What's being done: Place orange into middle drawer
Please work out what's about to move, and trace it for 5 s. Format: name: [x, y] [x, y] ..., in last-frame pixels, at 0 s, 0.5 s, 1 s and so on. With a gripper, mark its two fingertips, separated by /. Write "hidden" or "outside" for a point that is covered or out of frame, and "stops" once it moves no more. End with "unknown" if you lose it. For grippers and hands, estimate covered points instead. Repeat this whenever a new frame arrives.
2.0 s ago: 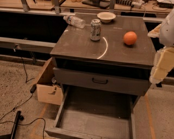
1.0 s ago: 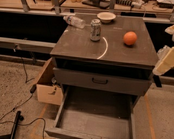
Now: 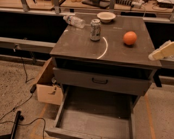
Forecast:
orange: [130, 38] [130, 38] [130, 38] [130, 38] [130, 38] [130, 38] [130, 38] [130, 38] [128, 39] [135, 35] [142, 31]
robot gripper: [150, 57]/[163, 46] [146, 54]/[158, 46] [142, 48]/[152, 42] [136, 43]/[144, 38] [132, 39]/[139, 35] [127, 41]/[133, 36] [122, 42]/[128, 37] [121, 43]/[127, 37] [122, 42]/[126, 37] [128, 39]/[133, 33] [135, 37]/[141, 30]

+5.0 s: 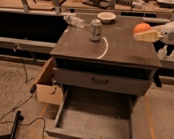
orange: [142, 31] [141, 36] [138, 38] [127, 53] [120, 65] [115, 75] [110, 91] [104, 102] [101, 105] [100, 109] [97, 112]
robot gripper: [135, 37]/[141, 30] [134, 41]/[139, 33] [131, 43]/[136, 35] [120, 60]/[126, 49] [114, 72]/[120, 61] [109, 83]/[115, 70] [104, 99]/[110, 85] [98, 109]/[105, 96] [95, 113]/[103, 99] [95, 116]/[102, 103] [93, 119]/[99, 106]

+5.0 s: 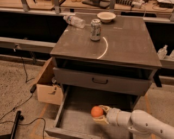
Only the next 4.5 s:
orange: [97, 112] [95, 117] [94, 121] [93, 122] [96, 123] [99, 122] [100, 118] [107, 108] [116, 105] [122, 103]
robot gripper: [93, 119]/[99, 106] [91, 124]/[97, 111] [89, 127]/[95, 115] [90, 128]/[95, 116] [91, 131]/[100, 113] [96, 130]/[105, 109] [103, 119]/[110, 107] [112, 111]/[114, 106] [120, 109]/[122, 105] [125, 107]/[127, 103]

